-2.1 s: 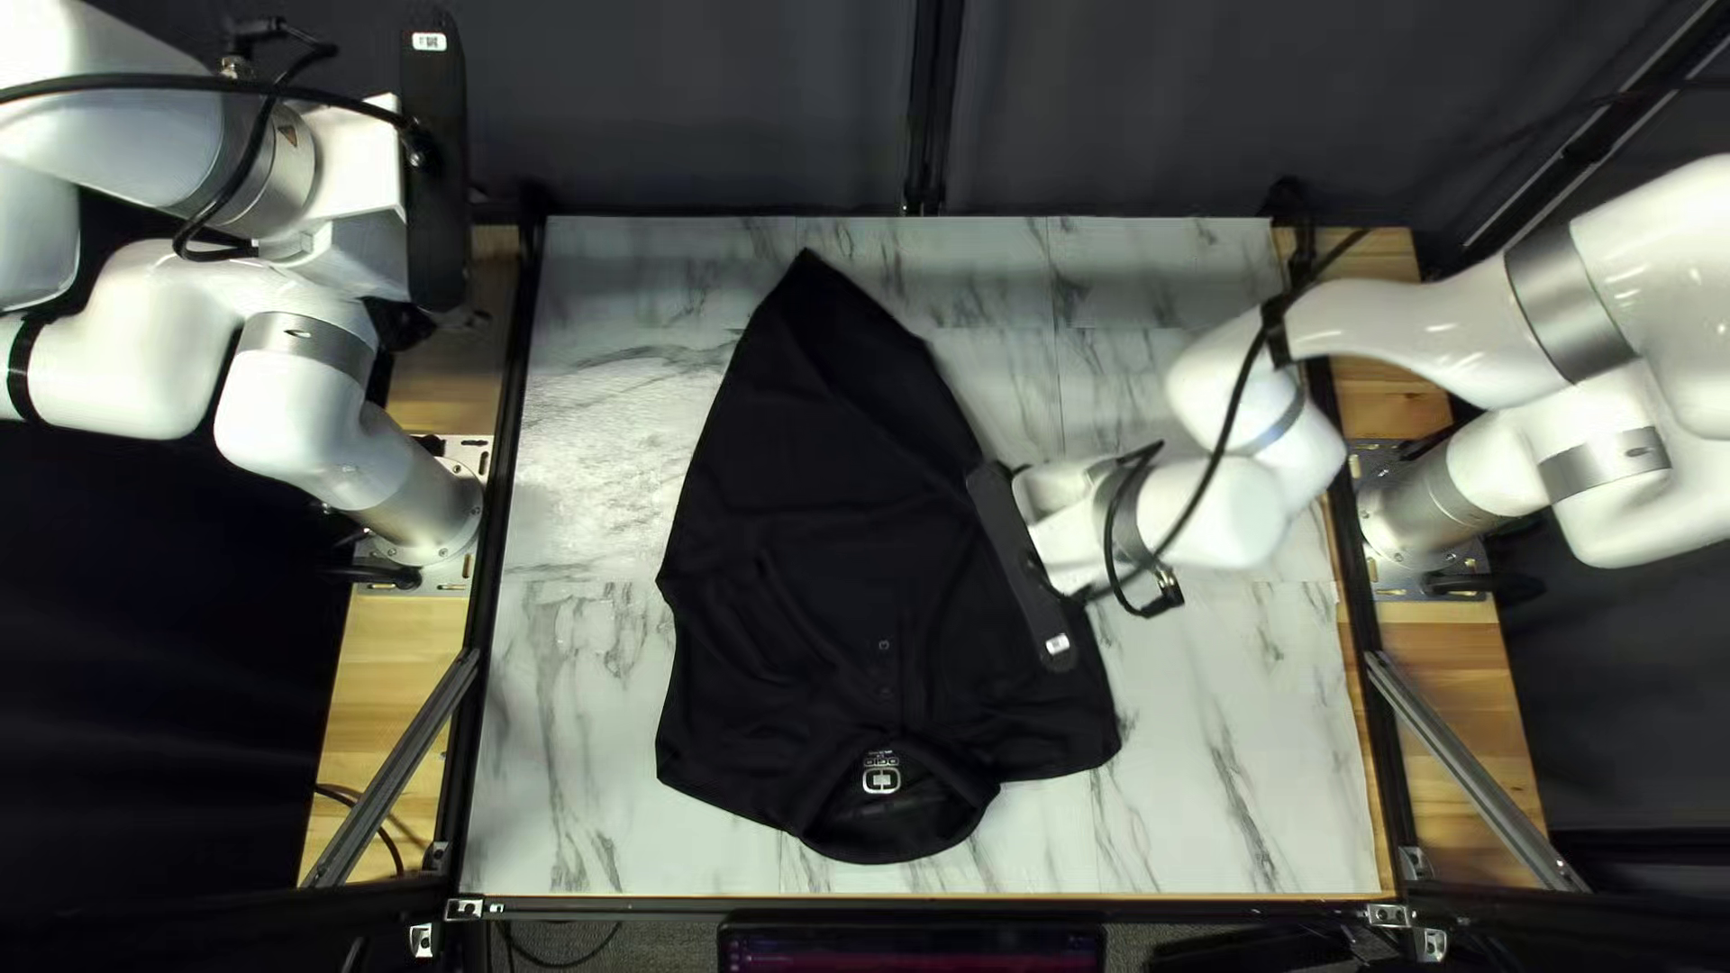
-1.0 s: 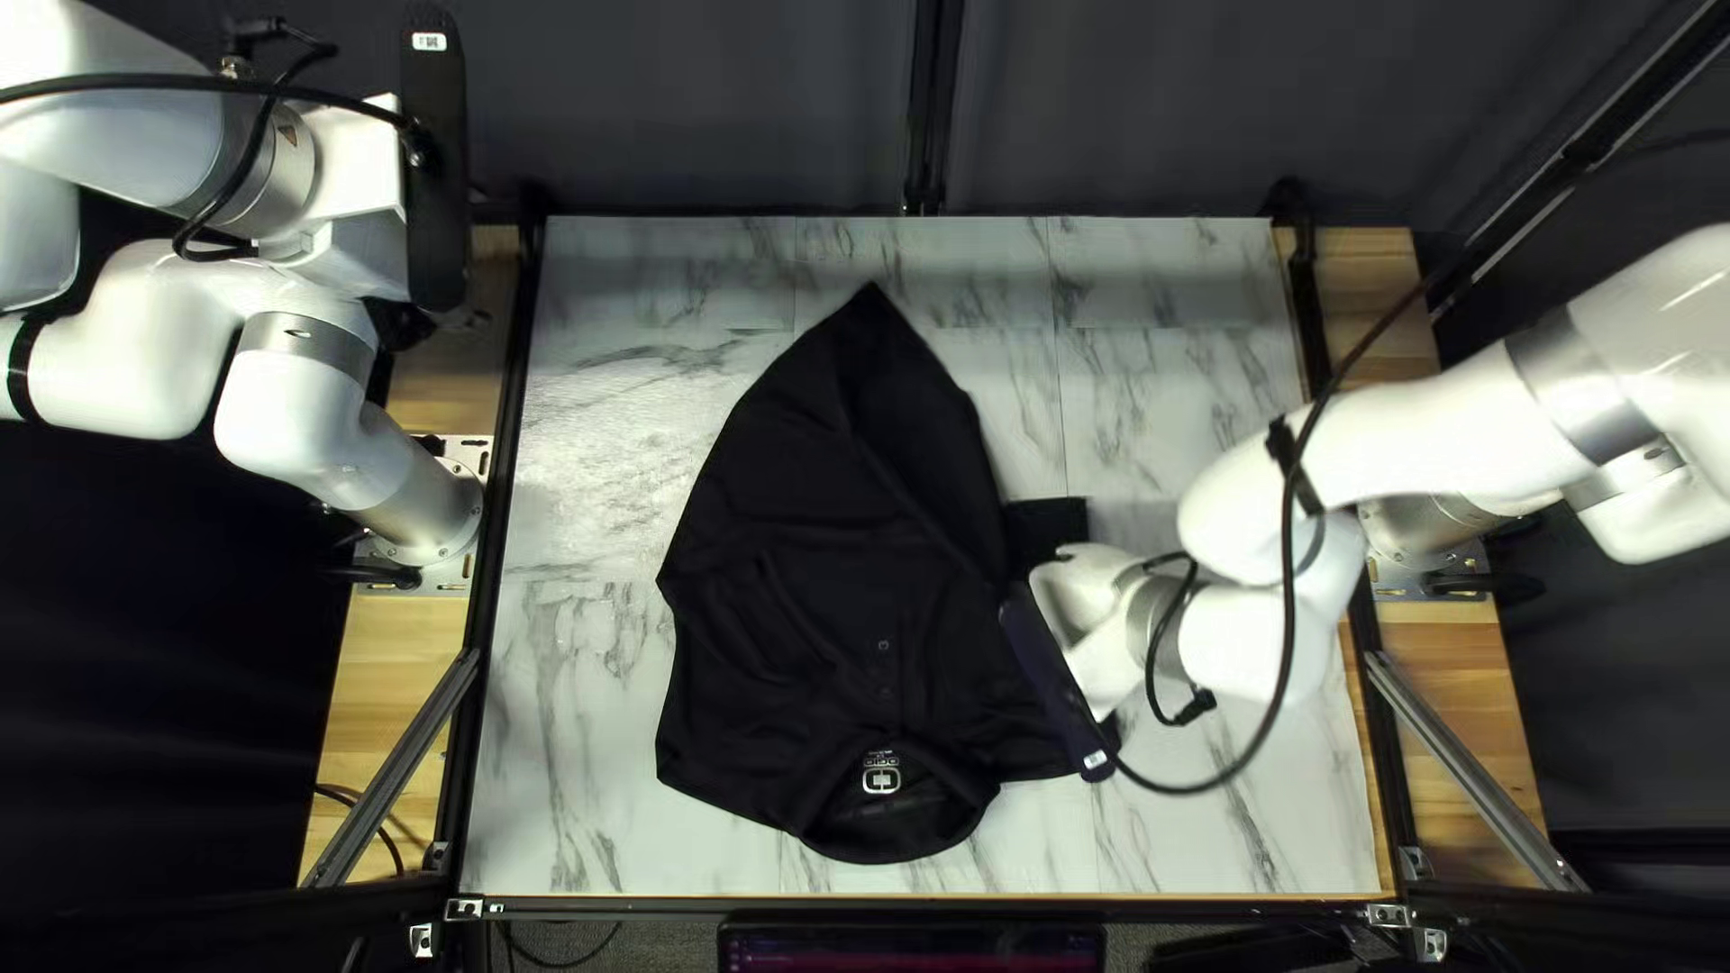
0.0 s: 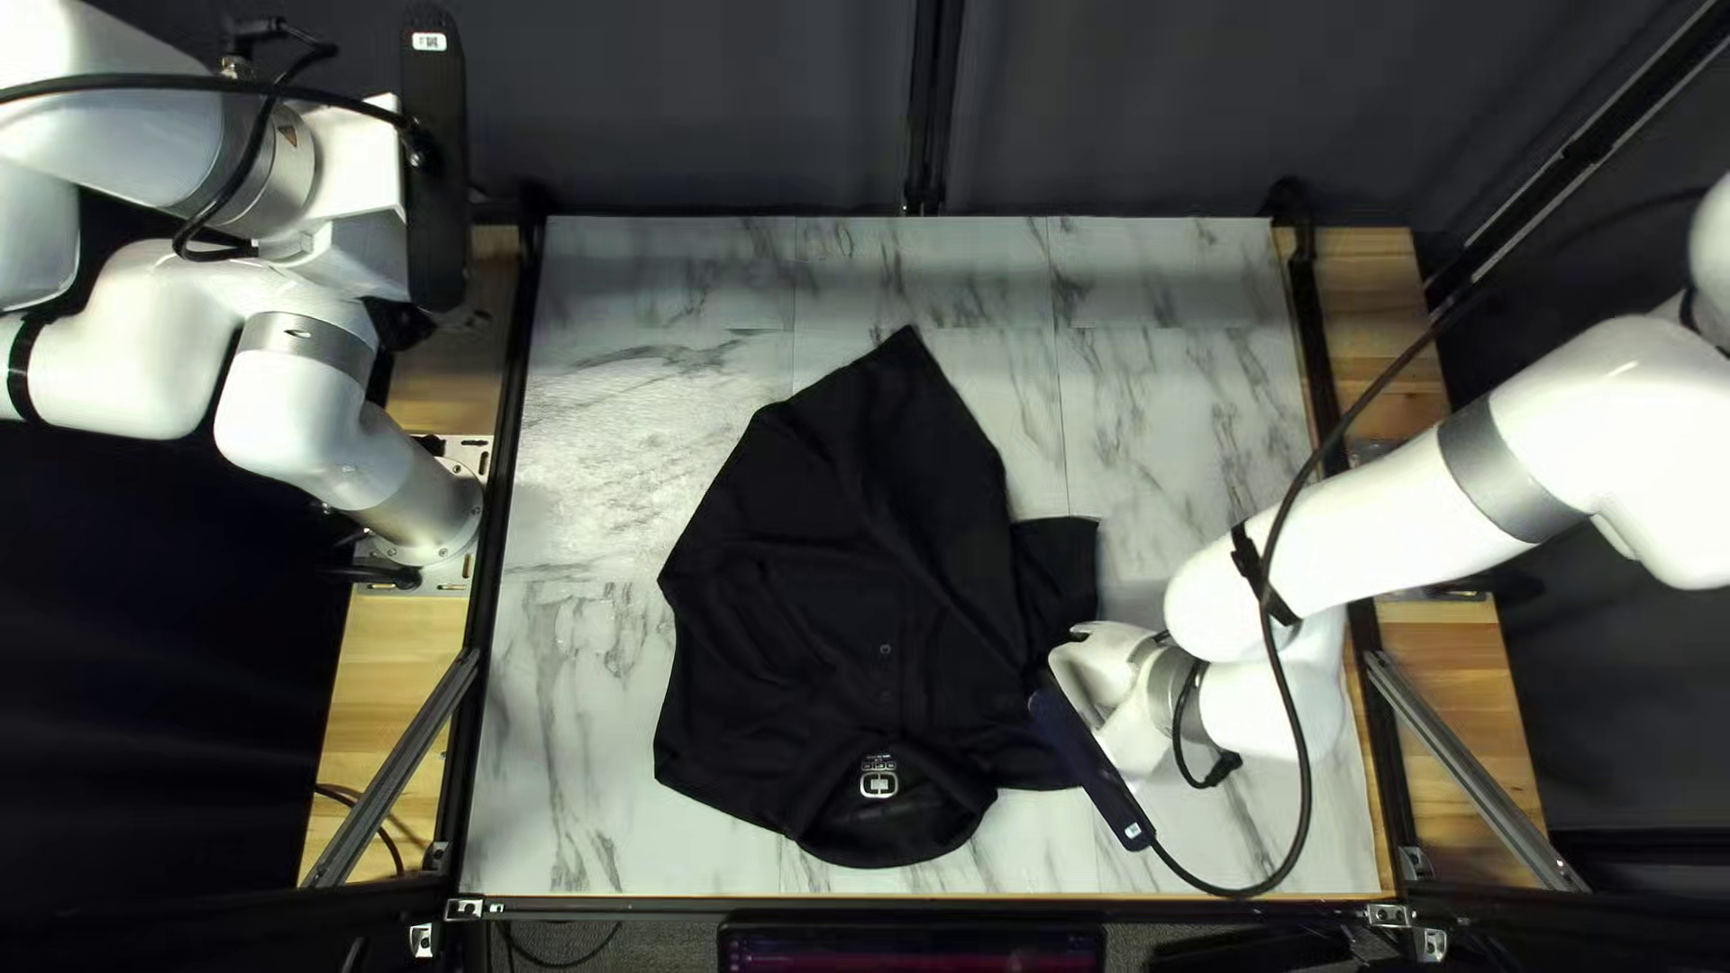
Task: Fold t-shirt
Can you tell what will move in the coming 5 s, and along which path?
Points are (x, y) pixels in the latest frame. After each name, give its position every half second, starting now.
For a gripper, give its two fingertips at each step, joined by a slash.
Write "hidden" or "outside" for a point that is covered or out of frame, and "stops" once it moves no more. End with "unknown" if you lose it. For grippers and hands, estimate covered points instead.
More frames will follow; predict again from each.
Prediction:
robot's left gripper: (459, 197)/(464, 314) (459, 197)/(464, 314) (459, 197)/(464, 314) (459, 197)/(464, 314) (459, 197)/(464, 314) (459, 197)/(464, 314) (459, 197)/(464, 314) (560, 256)/(552, 363) (760, 413)/(740, 496) (848, 411)/(823, 488) (864, 417)/(823, 488)
robot's right gripper: (1060, 704)/(1016, 638) (1079, 670)/(1034, 596) (1106, 523)/(1065, 434) (1205, 383)/(1174, 276) (1334, 330)/(1309, 205) (1355, 330)/(1335, 203) stops

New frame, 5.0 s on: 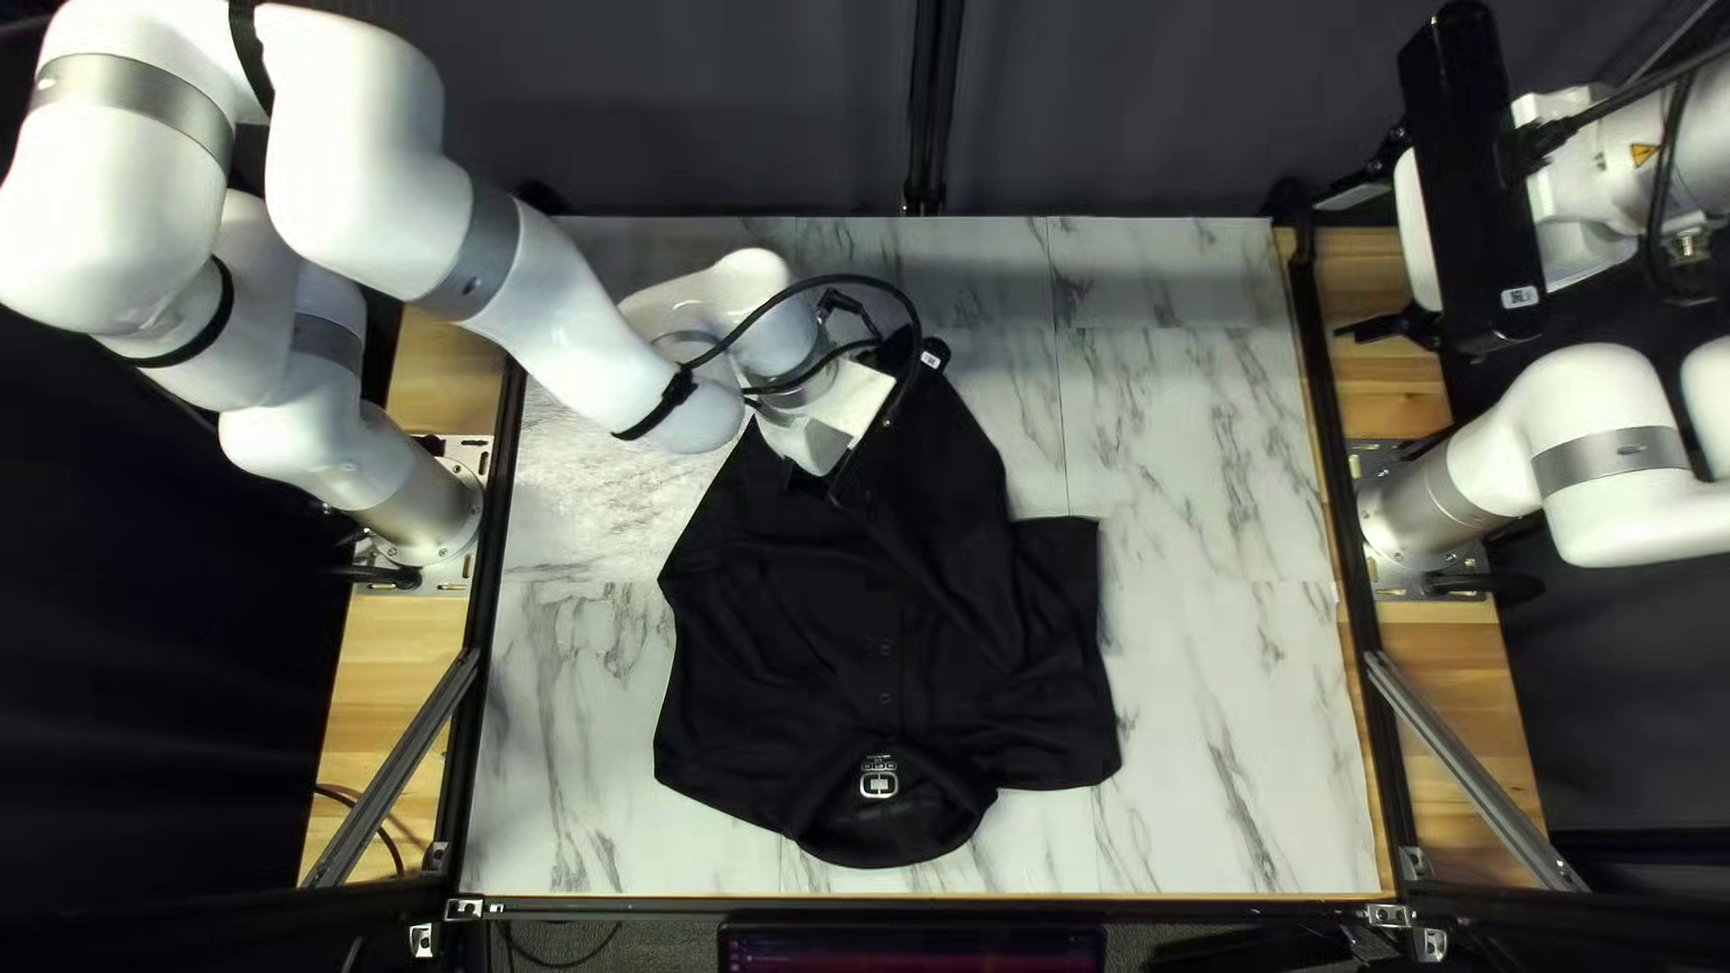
black t-shirt: (878, 624) (878, 624) (878, 624) (878, 624) (878, 624) (878, 629) (885, 659) (887, 674) stops
robot's left gripper: (864, 417)/(823, 488) (879, 413)/(831, 480) (884, 395)/(826, 451) (882, 398)/(822, 449) (857, 436)/(857, 436) (846, 446)/(846, 446) (811, 524)/(811, 524) (790, 583)/(790, 583) (775, 664)/(775, 664) (794, 663)/(741, 739) (772, 617)/(709, 696)

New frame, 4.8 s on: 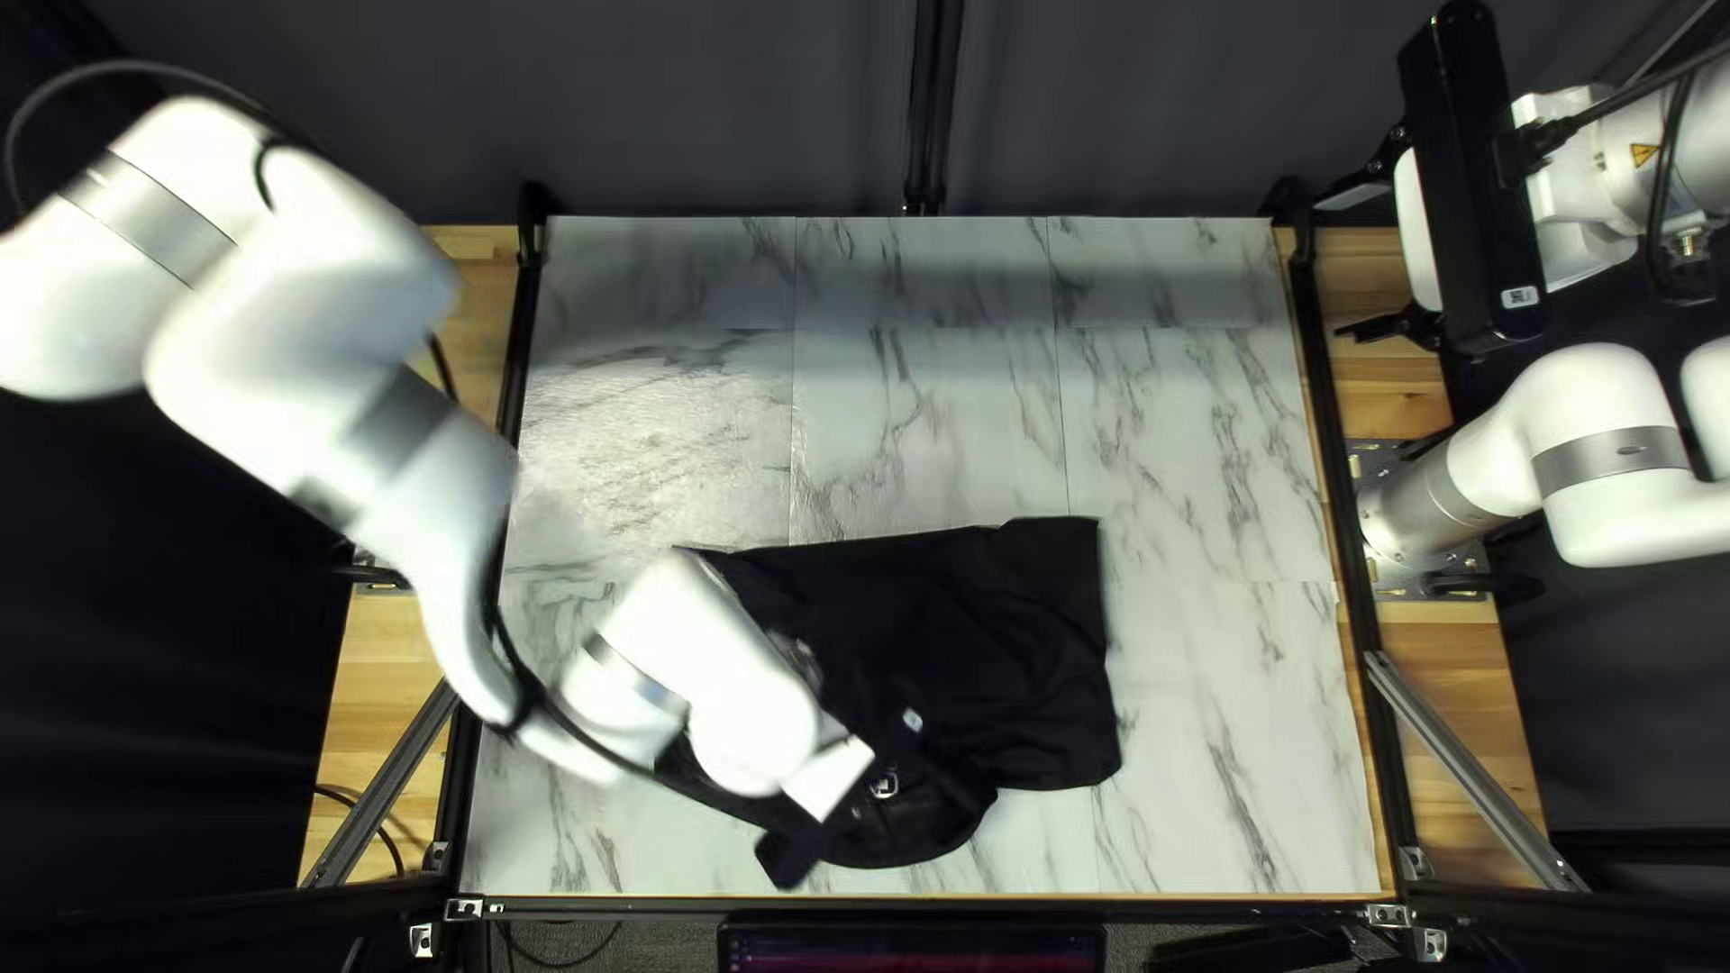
robot's left gripper: (786, 664)/(723, 743) (769, 525)/(713, 599) (769, 534)/(726, 615) (795, 532)/(770, 615) (796, 535)/(778, 617) (815, 564)/(820, 649) (814, 557)/(828, 634) (815, 623)/(815, 623) (810, 653)/(810, 653) (823, 738)/(826, 840) (774, 715)/(771, 819)

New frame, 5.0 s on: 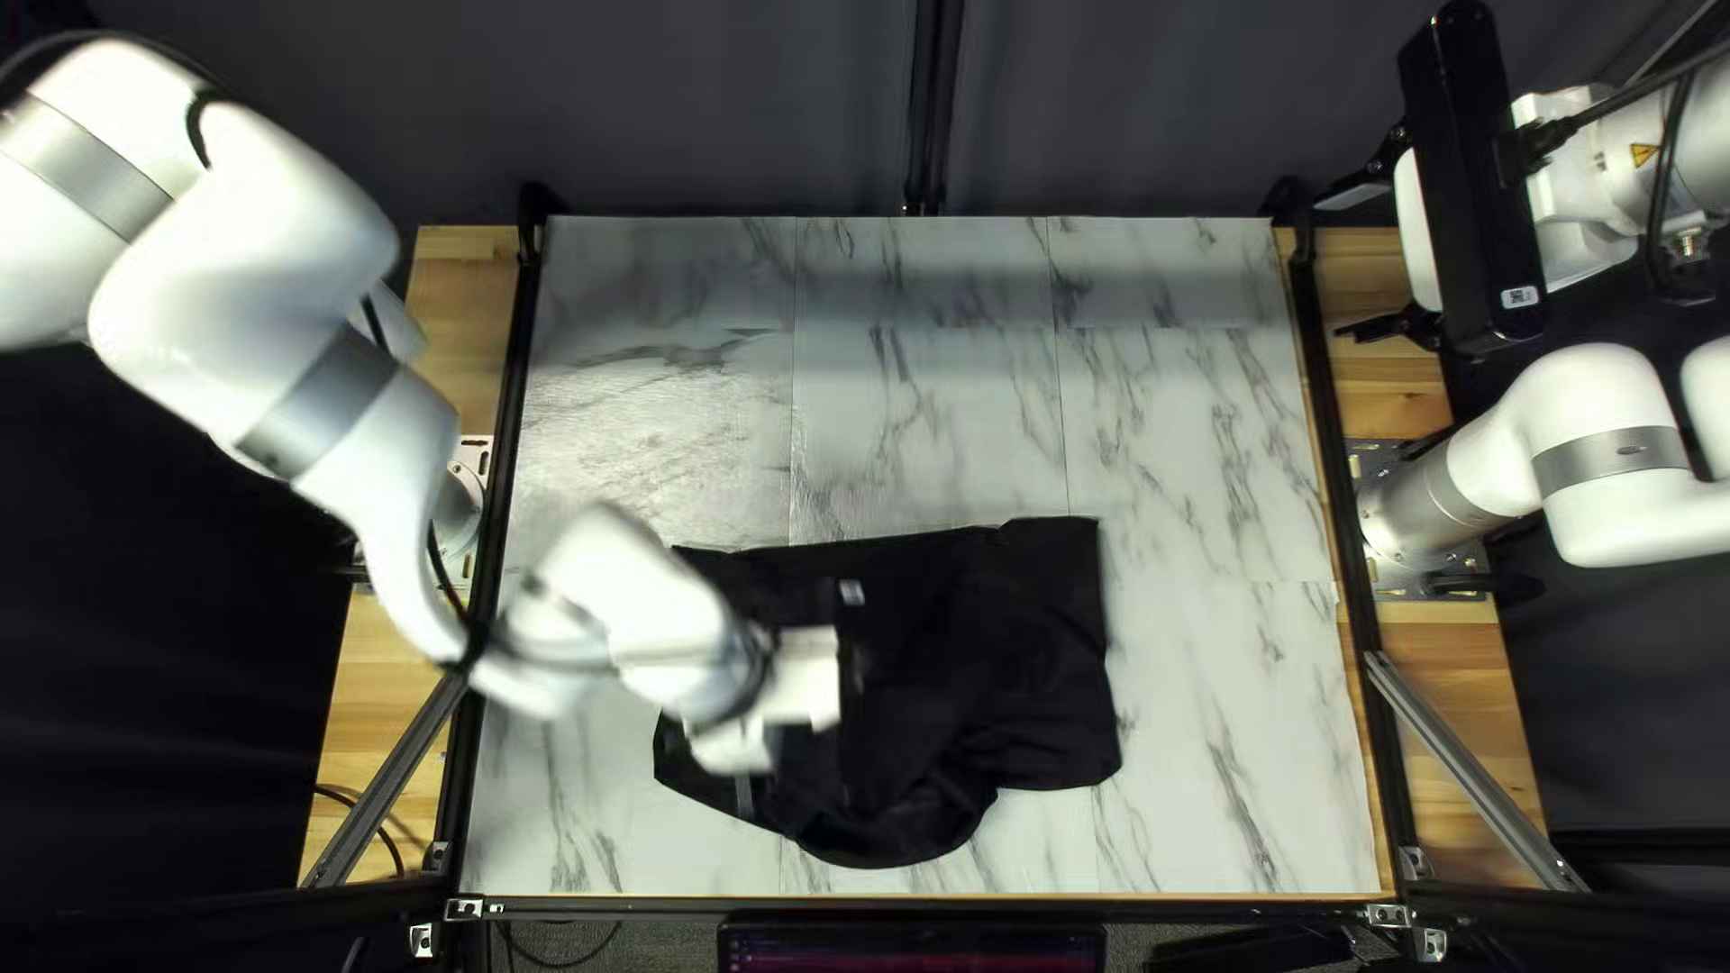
robot's left gripper: (769, 700)/(768, 803) (779, 613)/(761, 701) (832, 641)/(797, 717) (799, 673)/(798, 676) (786, 696)/(786, 696) (732, 757)/(698, 829) (688, 737)/(641, 838) (689, 549)/(660, 639) (680, 529)/(652, 618) (669, 535)/(624, 616) (686, 559)/(634, 630)

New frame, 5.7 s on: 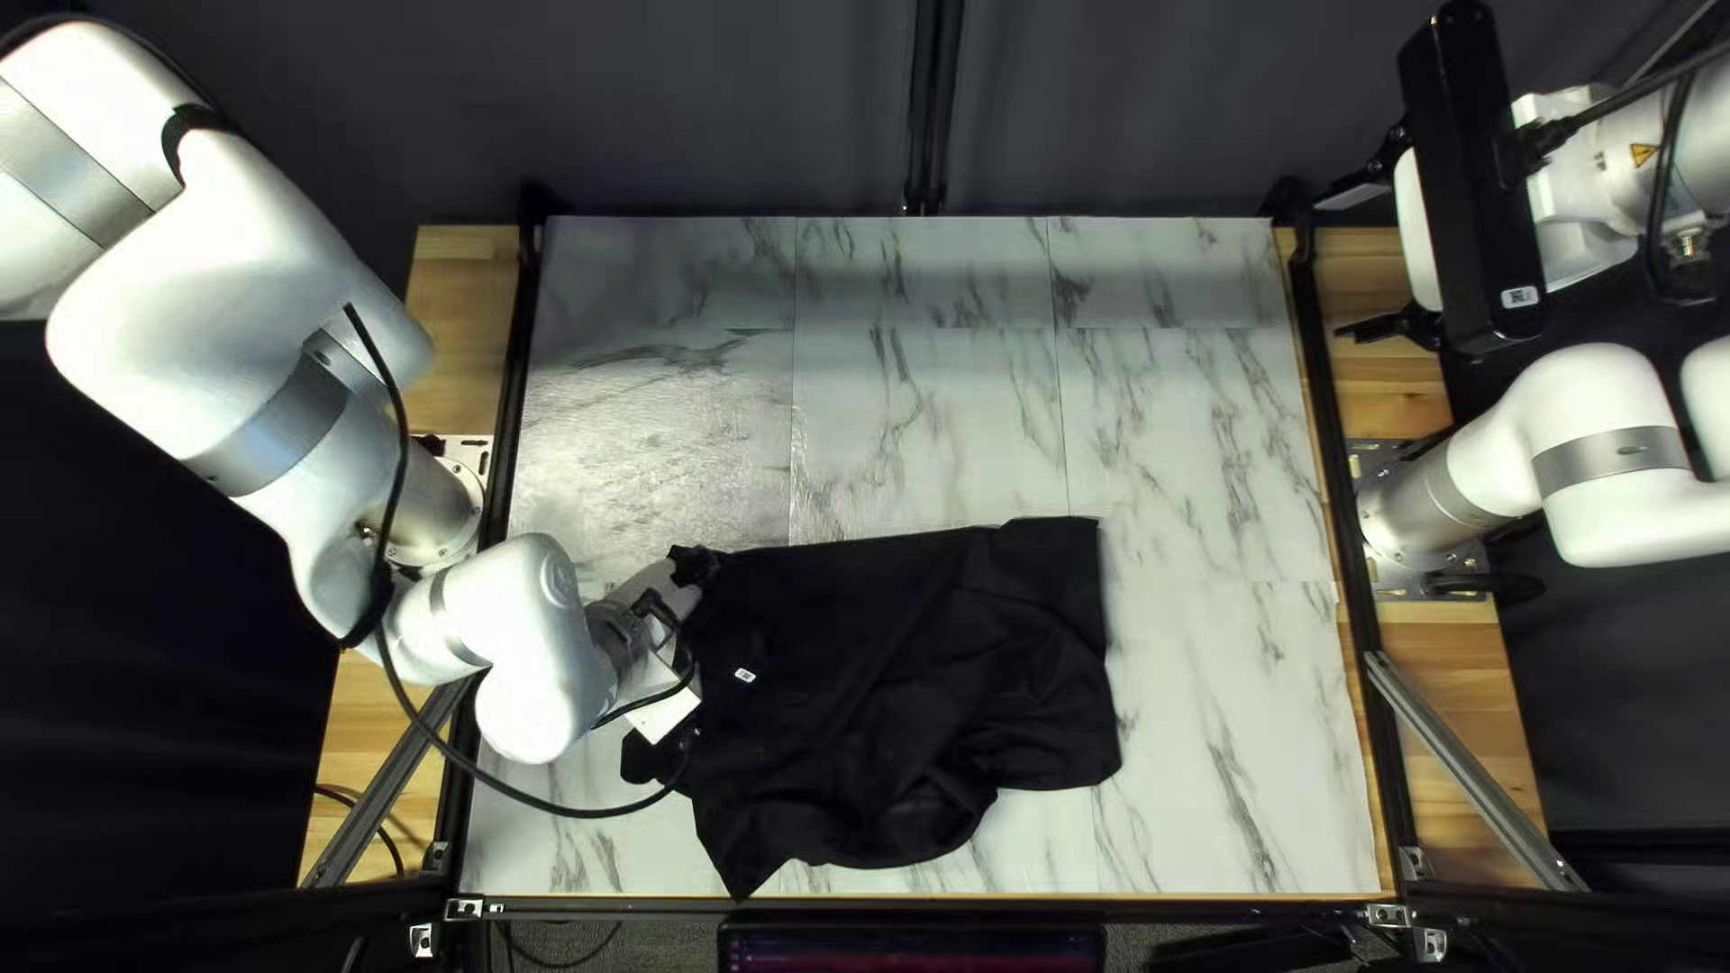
robot's left gripper: (697, 556)/(641, 615) (713, 555)/(655, 608) (719, 559)/(660, 612) (721, 563)/(663, 615) (725, 568)/(667, 619) (732, 568)/(684, 610) (704, 588)/(704, 588) (679, 573)/(679, 573) (679, 542)/(679, 542) (665, 513)/(665, 513) (684, 465)/(646, 509)

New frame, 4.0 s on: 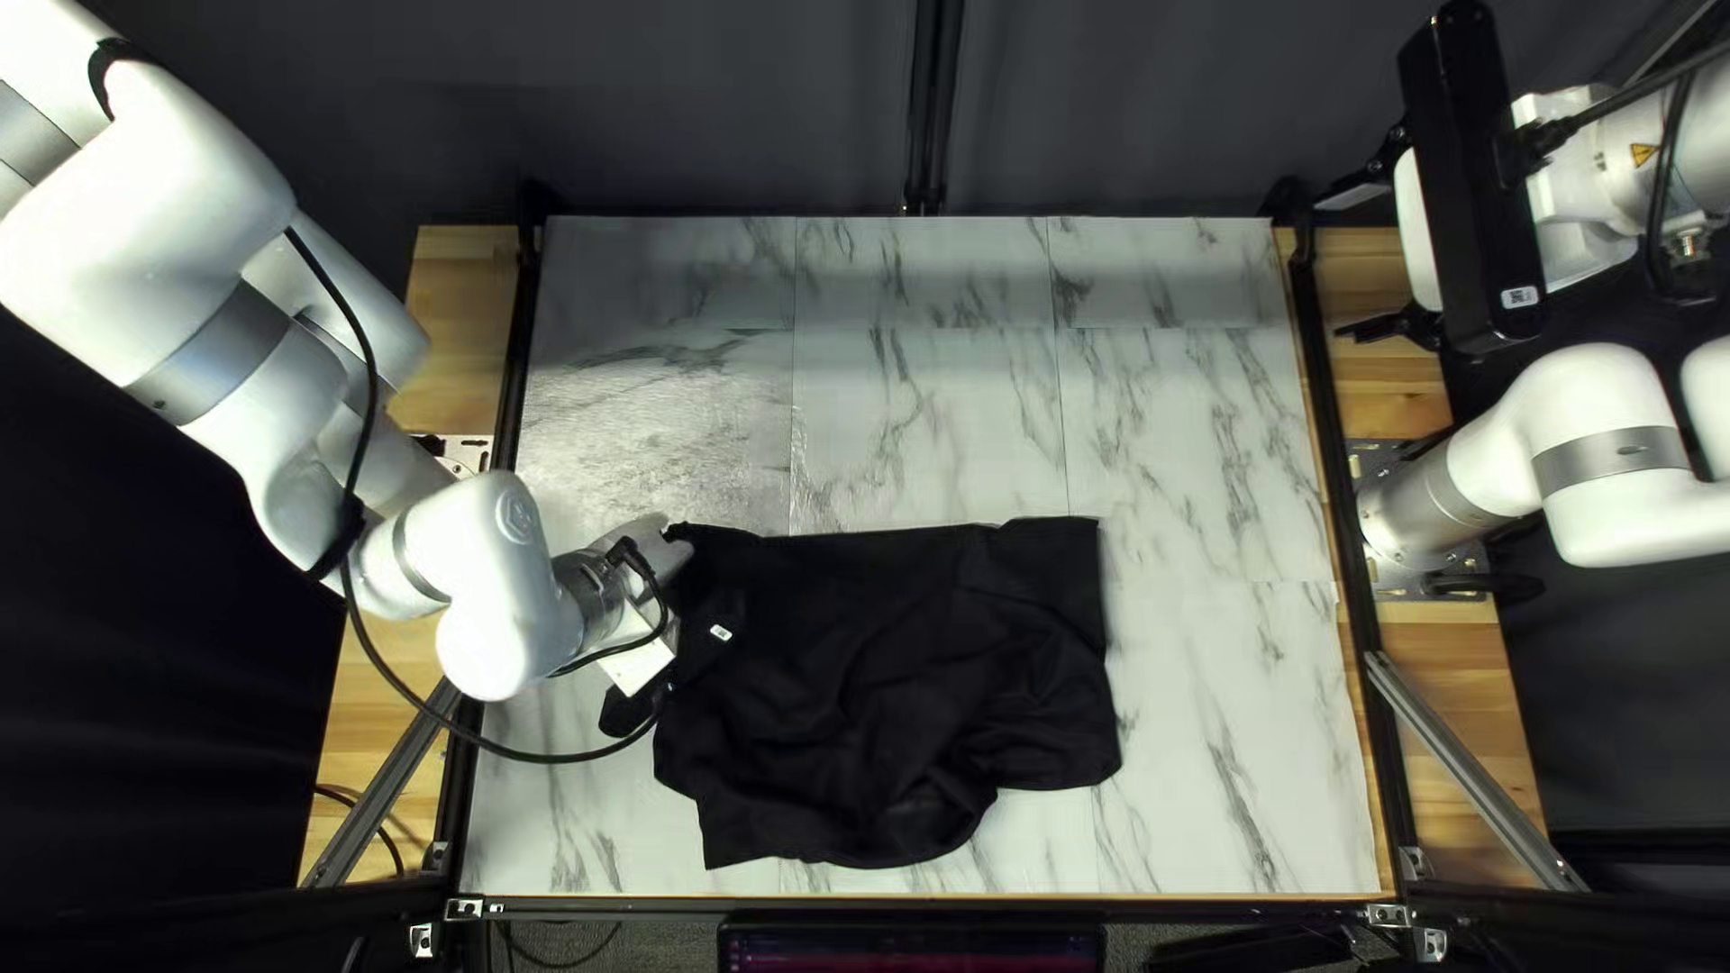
robot's left gripper: (679, 542)/(679, 542) (666, 514)/(666, 514) (681, 469)/(650, 505) (682, 487)/(632, 549) (692, 481)/(643, 542) (703, 479)/(657, 532) (701, 486)/(653, 541) (711, 488)/(661, 543) (701, 481)/(651, 538) (708, 503)/(677, 538) (693, 517)/(693, 517)

